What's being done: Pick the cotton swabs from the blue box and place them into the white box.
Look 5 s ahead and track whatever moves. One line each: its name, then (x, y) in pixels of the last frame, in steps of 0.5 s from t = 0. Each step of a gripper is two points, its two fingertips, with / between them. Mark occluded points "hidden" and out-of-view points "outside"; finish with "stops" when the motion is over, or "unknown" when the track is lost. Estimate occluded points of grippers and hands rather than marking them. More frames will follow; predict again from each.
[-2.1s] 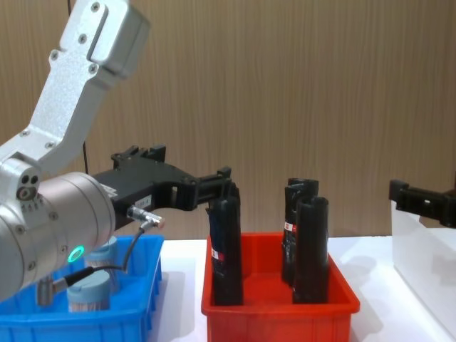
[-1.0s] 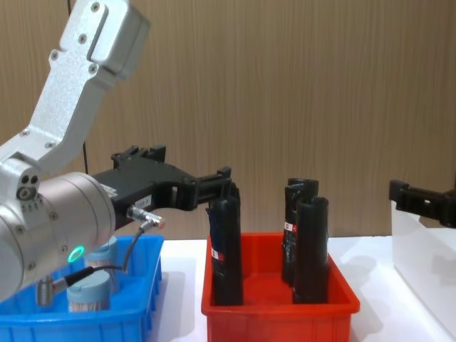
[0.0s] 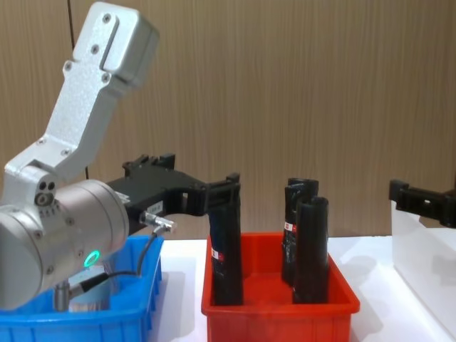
cotton swab jar with blue lid: (90, 302) (90, 302) (90, 302) (90, 302) (90, 302) (90, 302) (90, 302) (90, 302) (95, 296) (100, 291) (115, 258)
left gripper: (169, 162)/(234, 183) (135, 180)/(202, 196) (88, 201)/(157, 209) (62, 222)/(131, 224) (52, 245)/(121, 243) (44, 267)/(112, 264) (44, 276)/(109, 275) (56, 284)/(112, 286) (73, 276)/(116, 279) (90, 268)/(121, 272) (107, 231)/(138, 237)

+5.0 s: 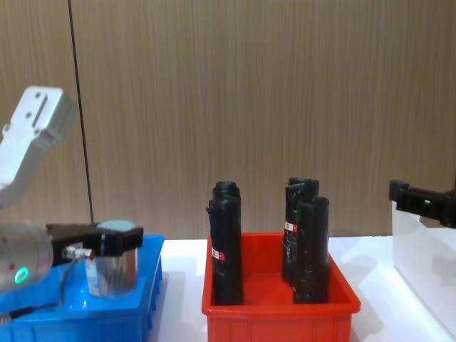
cotton swab jar with blue lid: (115, 258) (147, 205) (189, 164) (238, 134) (280, 113) (303, 101) (309, 97) stops
left gripper: (107, 231)/(138, 237) (137, 176)/(167, 182) (179, 133)/(206, 138) (229, 101)/(253, 104) (272, 78)/(295, 78) (296, 66)/(318, 63) (302, 62)/(324, 59) (304, 61)/(326, 57) stops
right gripper: (395, 190)/(455, 180) (395, 190)/(455, 180) (395, 190)/(455, 180) (395, 190)/(455, 180) (394, 190)/(455, 179) (387, 187)/(450, 174) (359, 173)/(421, 153) (337, 153)/(395, 131) (321, 139)/(376, 118) (307, 134)/(360, 113) (296, 133)/(348, 112)

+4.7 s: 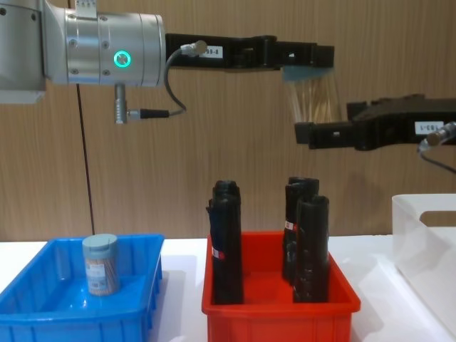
cotton swab jar with blue lid: (312, 95) (311, 95) (309, 95) (310, 95) (313, 95) (324, 98) (344, 109) (394, 130) (446, 162) hidden hidden
left gripper: (305, 61)/(327, 56) (305, 61)/(327, 56) (305, 61)/(327, 56) (305, 61)/(327, 56) (299, 61)/(329, 56) (289, 62)/(331, 56) stops
right gripper: (301, 133)/(353, 111) (293, 133)/(344, 112) (284, 133)/(335, 113) (289, 135)/(328, 118) (295, 132)/(323, 120) (306, 134)/(334, 123) (326, 145)/(355, 134) (376, 162)/(405, 152) (443, 184)/(448, 176) outside outside

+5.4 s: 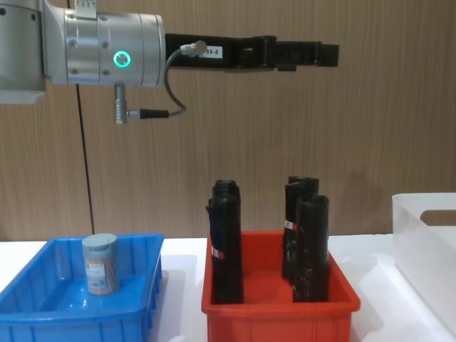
left gripper: (289, 62)/(331, 56) (289, 62)/(331, 56) (289, 62)/(331, 56) (285, 68)/(328, 64) (275, 82)/(319, 85) (251, 113)/(300, 122) (224, 130)/(278, 145) (198, 145)/(256, 166) (175, 151)/(238, 173) (160, 154)/(227, 177) (159, 154)/(226, 177)
right gripper: outside outside outside outside outside (446, 196)/(455, 187) (418, 193)/(455, 183) (395, 191)/(455, 180) (395, 191)/(455, 180) (394, 191)/(455, 180) (380, 196)/(442, 183)

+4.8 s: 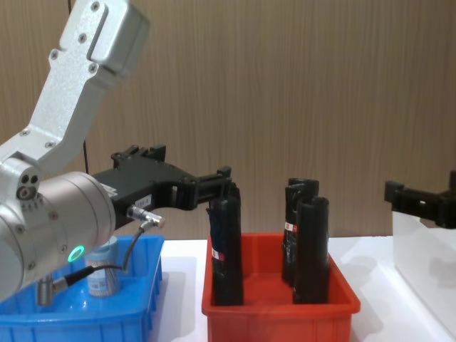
black garbage bag roll: (311, 256) (311, 256) (311, 256) (311, 256) (311, 256) (311, 256) (312, 256) (311, 256) (308, 255) (295, 252) (306, 206)
right gripper: (391, 192)/(455, 180) (364, 202)/(423, 188) (343, 211)/(395, 198) (329, 214)/(377, 204) (317, 216)/(363, 207) (310, 215)/(354, 207) (305, 215)/(348, 207) (298, 216)/(338, 210) (284, 214)/(316, 209) (282, 207)/(302, 203) (296, 158)/(316, 155)

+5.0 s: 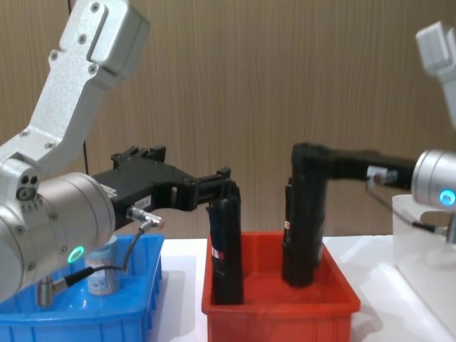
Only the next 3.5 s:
black garbage bag roll: (306, 206) (353, 143) (421, 109) (455, 112) hidden hidden hidden hidden
right gripper: (296, 158)/(316, 155) (345, 92)/(365, 90) (413, 56)/(432, 55) (450, 58)/(455, 57) outside outside outside outside

